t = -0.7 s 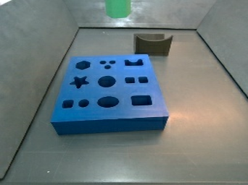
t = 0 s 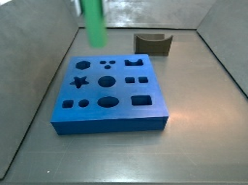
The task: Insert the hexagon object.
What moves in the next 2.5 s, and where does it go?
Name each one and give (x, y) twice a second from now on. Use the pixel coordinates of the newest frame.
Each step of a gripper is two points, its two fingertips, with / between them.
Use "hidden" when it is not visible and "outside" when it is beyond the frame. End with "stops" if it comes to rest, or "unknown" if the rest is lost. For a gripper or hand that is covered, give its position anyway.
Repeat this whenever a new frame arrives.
green hexagonal peg: (95, 21) (76, 44) (77, 49) (82, 53) (86, 60) (86, 64)
blue shape-sorting block: (109, 93) (109, 93) (110, 94) (112, 96) (114, 97) (114, 97)
gripper: (103, 12)/(84, 12) (78, 44)/(64, 43) (80, 43)/(67, 41) (88, 53)/(76, 50) (91, 60)/(80, 56) (91, 65)/(81, 61)

